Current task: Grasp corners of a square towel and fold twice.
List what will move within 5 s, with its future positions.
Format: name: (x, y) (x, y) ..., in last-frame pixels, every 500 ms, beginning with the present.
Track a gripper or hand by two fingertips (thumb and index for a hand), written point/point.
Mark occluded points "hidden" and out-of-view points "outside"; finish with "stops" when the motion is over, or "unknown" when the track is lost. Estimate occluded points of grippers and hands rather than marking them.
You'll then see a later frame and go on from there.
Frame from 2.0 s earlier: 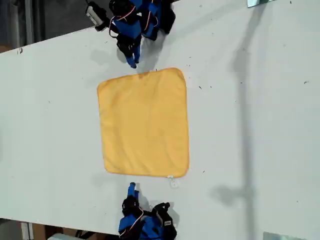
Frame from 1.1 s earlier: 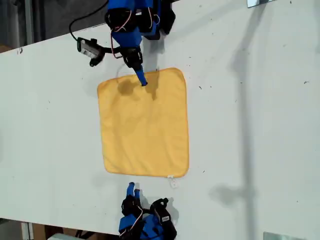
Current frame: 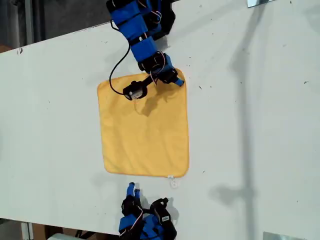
yellow square towel: (144, 124) (146, 126) (146, 126) (146, 126) (147, 126) (145, 126) (130, 125) (107, 126) (106, 128) (107, 130) (109, 130)
right gripper: (182, 84)/(174, 74) (186, 88)/(184, 84) (182, 88)/(182, 85) (182, 88)/(182, 85) (179, 87)/(180, 84) (168, 86)/(169, 83) (136, 83)/(138, 81) (87, 86)/(89, 84) (88, 88)/(90, 87) (92, 91)/(94, 89) (104, 92)/(104, 89)
left gripper: (132, 182)/(138, 190) (133, 182)/(139, 190) (153, 179)/(157, 187) (171, 171)/(176, 183) (178, 169)/(179, 173) (174, 168)/(174, 172) (142, 170)/(141, 175) (95, 176)/(96, 179) (94, 177)/(95, 180) (96, 178)/(98, 180) (103, 176)/(105, 179)

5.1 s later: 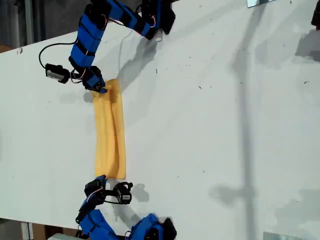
yellow square towel: (110, 130) (111, 130) (110, 130) (110, 130) (110, 130) (110, 130) (110, 130) (110, 124) (109, 118) (107, 110) (105, 116)
right gripper: (106, 92)/(105, 89) (113, 89)/(112, 87) (114, 90)/(113, 88) (113, 94)/(112, 86) (112, 97)/(111, 84) (108, 96)/(108, 83) (106, 91)/(108, 76) (105, 86)/(107, 75) (104, 82)/(106, 74) (104, 74)/(105, 69) (92, 90)/(93, 86)
left gripper: (105, 176)/(106, 179) (113, 176)/(115, 179) (113, 178)/(115, 181) (113, 177)/(117, 184) (113, 177)/(119, 188) (106, 177)/(115, 189) (105, 179)/(114, 190) (107, 182)/(117, 193) (109, 185)/(120, 195) (121, 188)/(130, 196) (124, 188)/(133, 195)

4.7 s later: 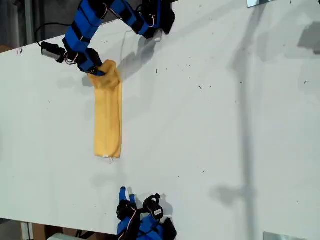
yellow square towel: (107, 109) (104, 120) (104, 125) (105, 129) (106, 133) stops
right gripper: (104, 74)/(104, 70) (87, 98)/(88, 95) (88, 116)/(89, 112) (91, 132)/(91, 128) (94, 147)/(94, 142) (95, 149)/(95, 142) (93, 149)/(93, 141) (88, 150)/(89, 140) (88, 148)/(89, 137) (102, 139)/(102, 130) (116, 101)/(116, 94)
human hand: outside outside outside outside (304, 93)/(309, 105) (313, 94)/(317, 106) (297, 88)/(306, 104) (294, 92)/(305, 108) (298, 98)/(309, 113) outside outside

